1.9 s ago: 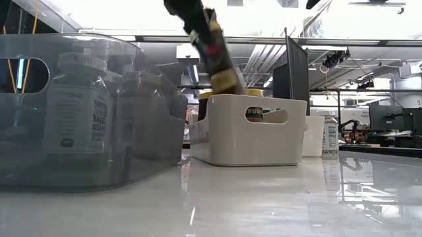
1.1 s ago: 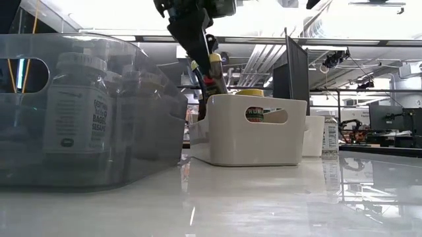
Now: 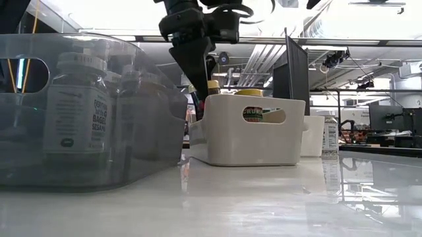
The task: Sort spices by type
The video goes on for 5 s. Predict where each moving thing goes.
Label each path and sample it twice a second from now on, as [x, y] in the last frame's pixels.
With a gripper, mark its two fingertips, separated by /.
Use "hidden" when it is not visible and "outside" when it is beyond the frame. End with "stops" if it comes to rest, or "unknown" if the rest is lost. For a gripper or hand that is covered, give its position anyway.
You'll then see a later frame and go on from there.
dark jar with yellow lid: [211, 116] [217, 123] stops
bagel seasoning jar with white lid: [328, 134] [328, 134] [328, 134] [328, 134] [328, 134] [328, 134] [328, 133] [329, 133] [347, 107] [285, 32] [208, 15]
robot's left gripper: [209, 95]/[205, 89] [209, 97]/[206, 89] [190, 63]/[181, 40] [150, 10]/outside [100, 11]/outside [109, 13]/outside [108, 15]/outside [109, 15]/outside [82, 37]/[80, 6] [83, 42]/[81, 17] [91, 42]/[90, 19]
robot's right gripper: outside/[309, 9] outside/[309, 9] outside/[309, 11] [303, 50]/[318, 55] [309, 104]/[327, 105] [312, 111]/[328, 112] [317, 130]/[330, 129] [325, 129]/[337, 128] [347, 103]/[355, 102] [288, 20]/[299, 38] outside

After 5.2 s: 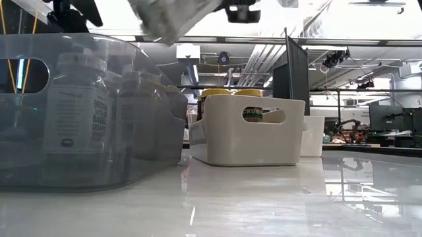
bagel seasoning jar with white lid: [177, 8] [160, 76] [156, 108] [153, 112] [153, 113] [153, 113] [153, 113] [153, 113] [153, 113] [149, 115] [146, 115]
bagel seasoning jar with white lid: [78, 113] [82, 113] [88, 113] [88, 113] [88, 113] [88, 113] [88, 113] [88, 113] [91, 113] stops
translucent gray plastic bin: [82, 113] [78, 113] [86, 115] [86, 115] [86, 115] [86, 115] [86, 115] [86, 115] [91, 115] stops
robot's left gripper: [93, 41]/[98, 18] [99, 37]/[107, 13] [101, 36]/[107, 11] [100, 36]/[104, 11] [70, 26]/outside outside outside outside outside outside outside
robot's right gripper: outside/[211, 8] [169, 58]/[184, 78] [169, 70]/[187, 89] [170, 64]/[187, 87] [196, 66]/[200, 80] [179, 75]/[180, 75] [186, 86]/[186, 86] [181, 93]/[181, 93] [176, 86]/[176, 86] [166, 77]/[166, 77] [169, 79]/[169, 79]

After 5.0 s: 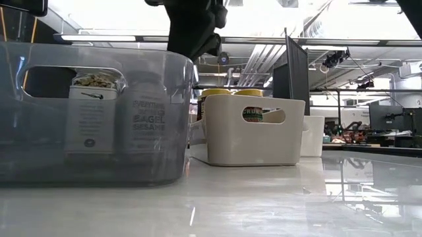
bagel seasoning jar with white lid: [146, 115] [144, 115] [130, 114] [123, 114] [124, 114] [125, 114] stops
bagel seasoning jar with white lid: [94, 113] [94, 113] [86, 113] [82, 113] stops
robot's left gripper: outside outside outside [7, 102]/outside [6, 102]/outside [7, 101]/outside outside [21, 41]/outside [52, 13]/outside [102, 13]/outside [97, 21]/[97, 20]
robot's right gripper: [169, 79]/[169, 79] [170, 114]/[170, 114] [159, 113]/[159, 113] [161, 114]/[161, 114] [165, 117]/[165, 117] [157, 114]/[157, 114] [175, 90]/[175, 90] [224, 46]/[224, 46] [314, 57]/[314, 57] [318, 25]/[318, 25] [315, 31]/[315, 31]

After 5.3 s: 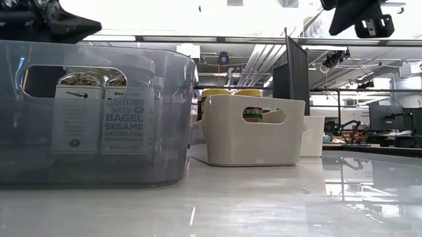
robot's left gripper: [98, 18]/[98, 18] [104, 36]/[104, 36] [104, 47]/[104, 47] stops
robot's right gripper: [331, 35]/[331, 35] [345, 17]/[345, 17] [330, 26]/[330, 26] [323, 41]/[323, 41] [324, 49]/[324, 49] [328, 94]/[328, 94] [330, 75]/[330, 75] [333, 48]/[333, 48] [333, 52]/[333, 52] stops

